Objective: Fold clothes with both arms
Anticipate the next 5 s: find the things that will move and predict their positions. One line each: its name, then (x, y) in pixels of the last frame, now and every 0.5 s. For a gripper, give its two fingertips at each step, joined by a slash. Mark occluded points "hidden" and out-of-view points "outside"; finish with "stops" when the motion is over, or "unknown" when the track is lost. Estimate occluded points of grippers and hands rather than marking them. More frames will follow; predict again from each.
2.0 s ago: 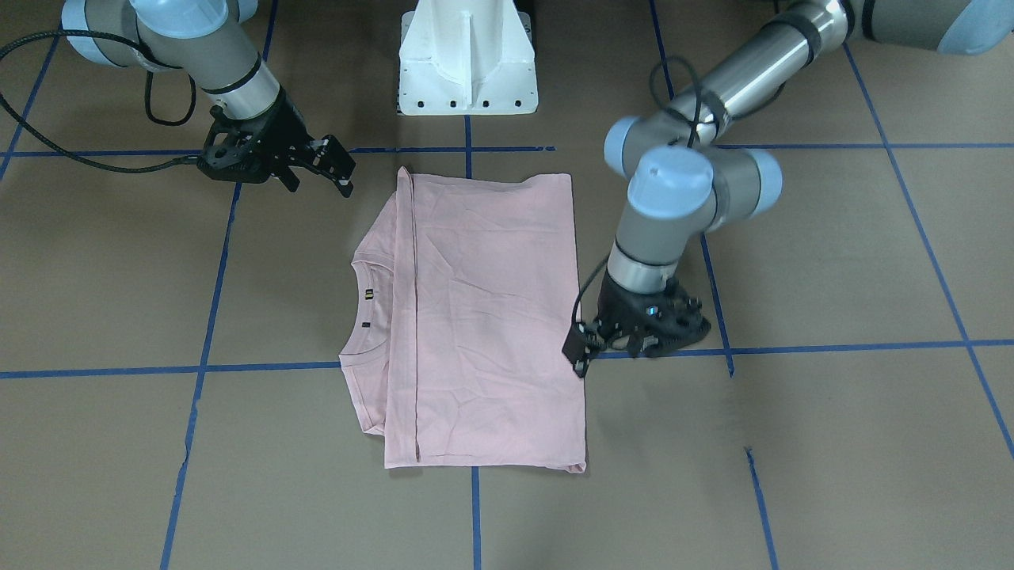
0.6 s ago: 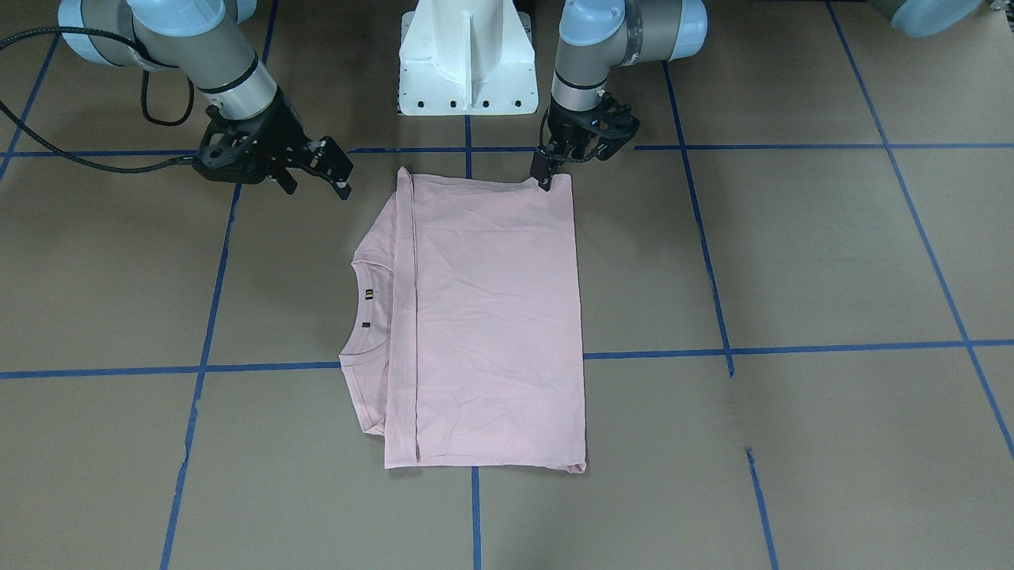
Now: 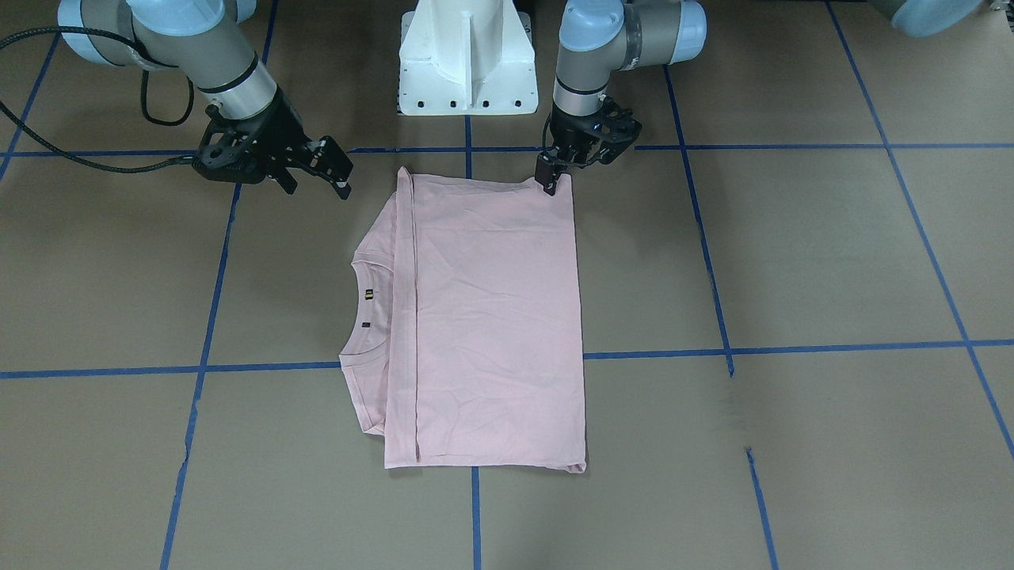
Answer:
robot's left gripper: (578, 169)/(549, 194) (575, 173)/(552, 192) (563, 180)/(558, 184) (557, 174)/(556, 174) (560, 164)/(559, 164) stops
robot's right gripper: (347, 198)/(297, 194) (347, 197)/(297, 193) (346, 198)/(296, 194) (345, 198)/(295, 194) (366, 189)/(319, 182) (409, 186)/(364, 170) (421, 192)/(377, 174) (421, 204)/(379, 186) (418, 204)/(387, 192) (411, 203)/(396, 197) (406, 200)/(404, 199)

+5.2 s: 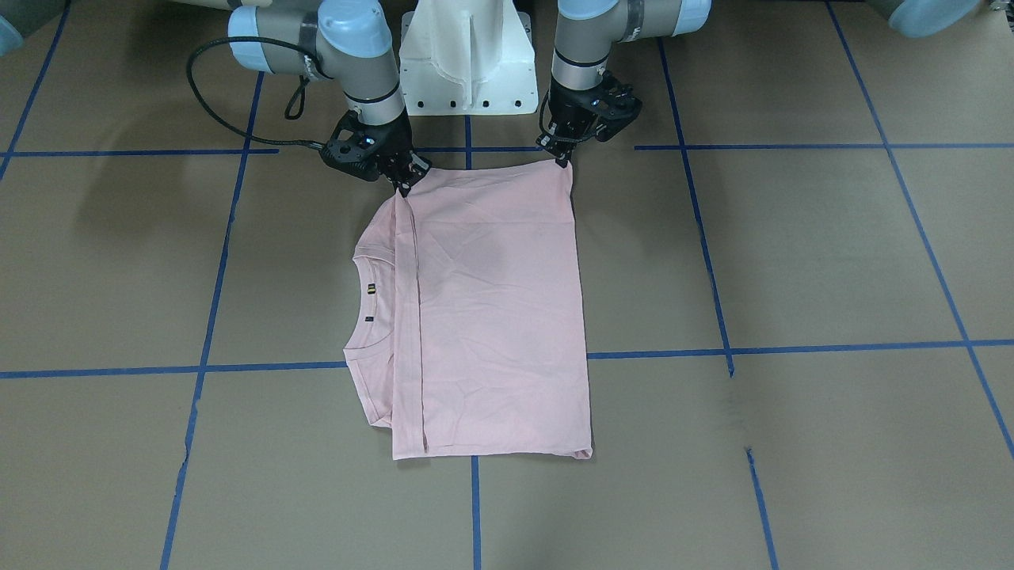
pink T-shirt: (475, 312) (478, 284) (481, 256) (482, 257) (483, 272) (484, 288) (490, 310) (490, 314) stops
robot's left gripper: (562, 165)/(562, 166) (555, 136)/(554, 137) (547, 94)/(547, 95) (551, 123)/(551, 124) (560, 187)/(560, 188) (557, 204)/(557, 205) (589, 320)/(589, 321) (644, 378)/(625, 403) (660, 359)/(629, 396) (730, 355)/(692, 388) (791, 360)/(750, 392)
robot's right gripper: (406, 196)/(404, 195) (406, 169)/(404, 168) (406, 141)/(404, 140) (410, 160)/(407, 159) (409, 200)/(407, 200) (412, 232)/(409, 231) (416, 328)/(412, 327) (426, 417)/(387, 398) (419, 421)/(363, 399) (457, 364)/(399, 350) (469, 327)/(409, 323)

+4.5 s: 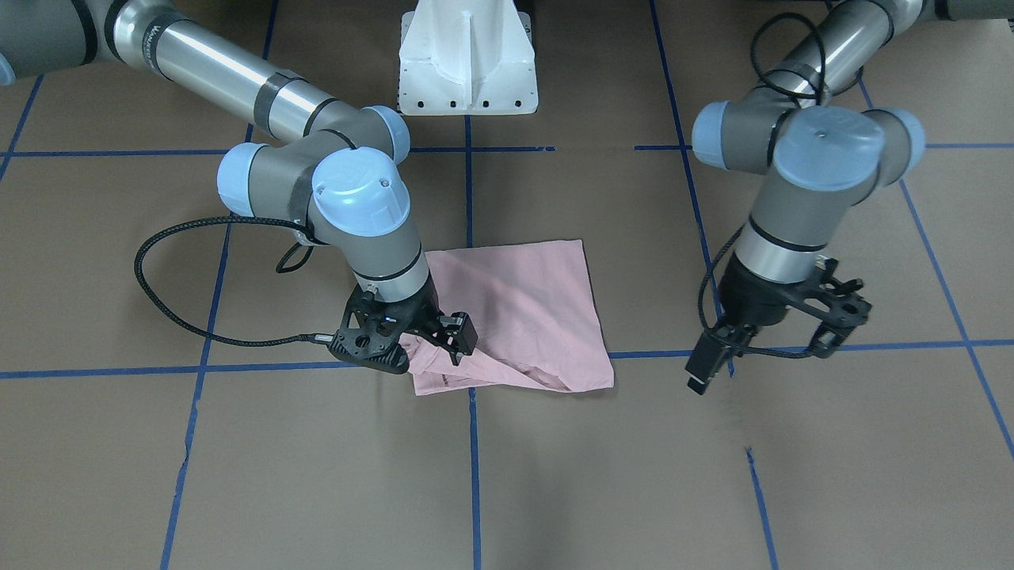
robot's left gripper: (731, 355)/(693, 388) (791, 360)/(751, 392) (797, 359)/(756, 390) (796, 356)/(756, 387) (789, 344)/(747, 371) (868, 300)/(805, 313) outside/(971, 277) outside outside outside outside
robot's right gripper: (458, 363)/(399, 349) (469, 326)/(409, 323) (461, 331)/(404, 335) (400, 388)/(336, 394) (246, 424)/(168, 431) outside outside outside outside outside outside

